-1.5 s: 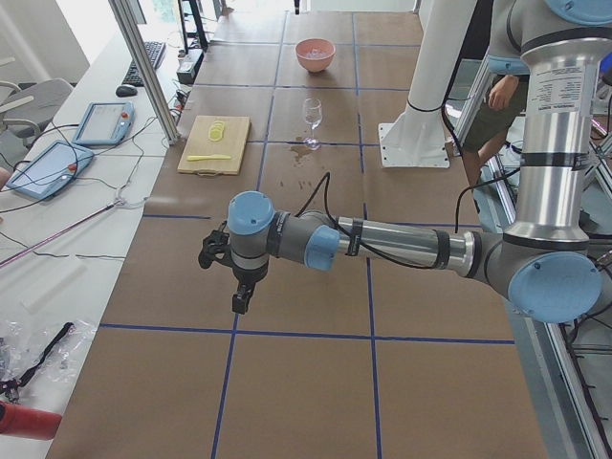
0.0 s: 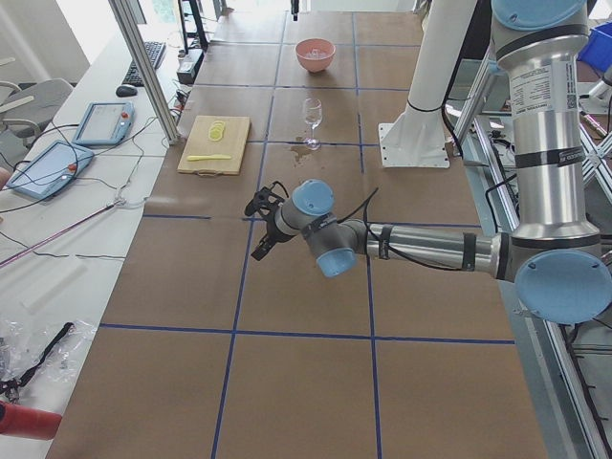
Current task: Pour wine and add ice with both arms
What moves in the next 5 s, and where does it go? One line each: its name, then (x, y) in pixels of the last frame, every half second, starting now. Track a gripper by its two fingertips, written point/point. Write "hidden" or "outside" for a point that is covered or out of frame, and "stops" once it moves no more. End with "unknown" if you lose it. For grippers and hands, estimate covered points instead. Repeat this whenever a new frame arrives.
robot's left gripper: (255, 254)/(273, 232) (280, 248)/(297, 226) (296, 242)/(312, 220) (312, 240)/(326, 219) (316, 245)/(327, 222) (316, 247)/(325, 224) (315, 246)/(322, 224) (313, 245)/(319, 223) (312, 246)/(317, 224) (311, 249)/(315, 229) (310, 246)/(313, 232)

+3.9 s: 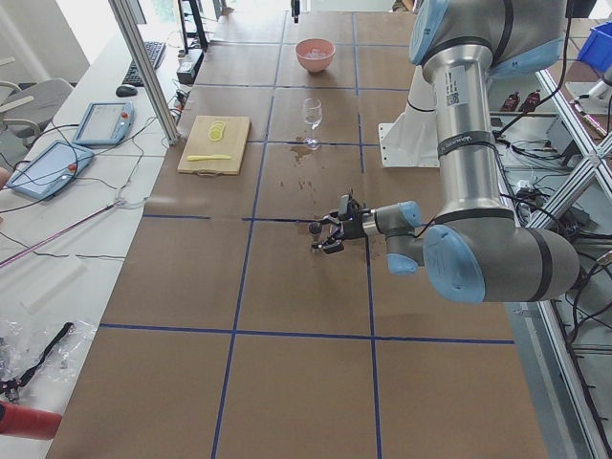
small steel jigger: (315, 236) (315, 236) (315, 236) (314, 232) (313, 216) (312, 200) (311, 183) (310, 164) (309, 145) (308, 130) (307, 125)
robot's left gripper: (312, 245)/(317, 224) (311, 249)/(315, 229) (310, 246)/(312, 232) (311, 243)/(312, 237) (309, 242)/(310, 237) (309, 217)/(310, 212) (304, 183)/(307, 179) (303, 152)/(306, 148) (303, 135)/(306, 133) (304, 133)/(307, 131) (304, 129)/(307, 128)

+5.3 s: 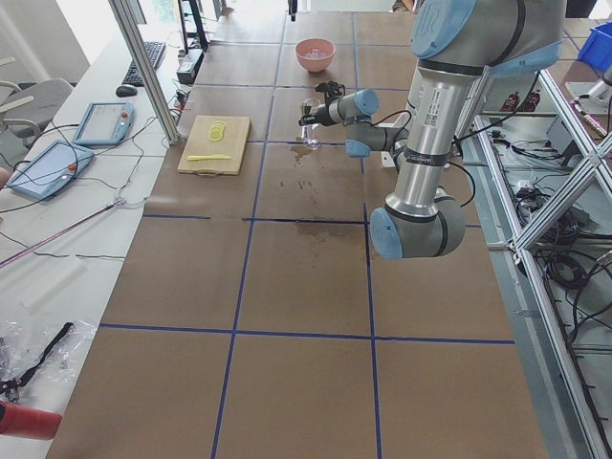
small steel jigger: (306, 121) (304, 119) (303, 117) (302, 115) (301, 113) (300, 111) stops
robot's left gripper: (300, 125)/(304, 124) (298, 120)/(303, 120) (298, 119)/(302, 120) (297, 117)/(301, 118) (297, 114)/(301, 116) (297, 114)/(301, 117) (296, 114)/(300, 118) (292, 109)/(296, 113) stops

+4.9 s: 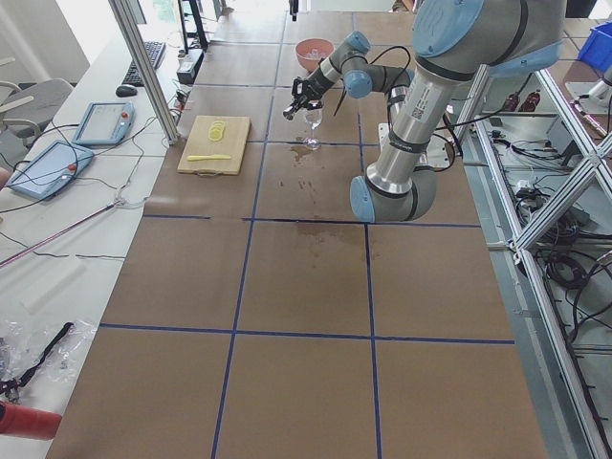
small steel jigger: (296, 108) (295, 121) (293, 133) (292, 145) (298, 174) (304, 203) (310, 224) (313, 227) (315, 228) stops
robot's left gripper: (291, 108)/(295, 112) (288, 109)/(292, 113) (285, 118)/(289, 120) (286, 148)/(290, 148) (285, 205)/(288, 201) (290, 232)/(292, 227) (309, 230)/(311, 225) (311, 232)/(313, 227) (312, 232)/(314, 227) (312, 233)/(315, 225) (315, 237)/(322, 223)

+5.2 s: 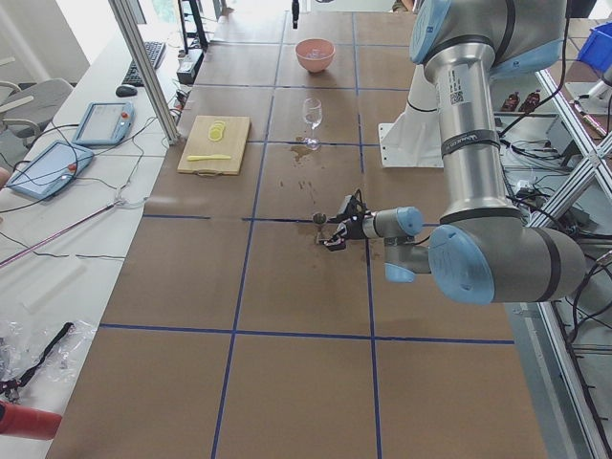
clear ice cube: (314, 54) (314, 54) (314, 54) (314, 54) (314, 54) (314, 54) (314, 54) (309, 48) (297, 34) (294, 40) (300, 63)
robot's left gripper: (321, 241)/(331, 222) (337, 262)/(349, 242) (320, 279)/(336, 259) (278, 282)/(295, 261) (266, 284)/(283, 261) (268, 285)/(284, 261) (269, 285)/(285, 262) (269, 285)/(285, 261) stops
robot's right gripper: (295, 32)/(295, 27) (295, 32)/(295, 27) (298, 35)/(299, 29) (311, 45)/(312, 38) (315, 53)/(317, 46) (313, 57)/(315, 50) (313, 57)/(315, 53) (313, 53)/(313, 51) (300, 32)/(301, 31) (290, 39)/(292, 39) (300, 70)/(302, 71)

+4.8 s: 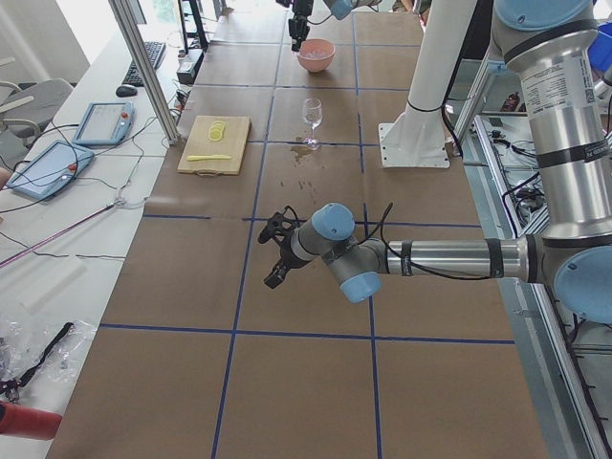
clear ice cube: (295, 52) (305, 76) (309, 87) (311, 90) (313, 103) (313, 120) stops
robot's left gripper: (267, 281)/(283, 258) (267, 280)/(282, 256) (267, 278)/(281, 253) (267, 278)/(281, 253) (267, 280)/(281, 254) (267, 288)/(282, 263) (248, 295)/(265, 271) (222, 295)/(240, 269) (248, 307)/(261, 276) (265, 320)/(277, 288) (261, 330)/(270, 298)
robot's right gripper: (293, 53)/(296, 54) (304, 82)/(307, 83) (308, 89)/(311, 89) (311, 93)/(314, 94) (305, 87)/(312, 88) (289, 59)/(299, 58) (282, 32)/(288, 30) (280, 20)/(282, 15) (289, 16)/(288, 9) (292, 16)/(290, 8) (296, 17)/(295, 10)

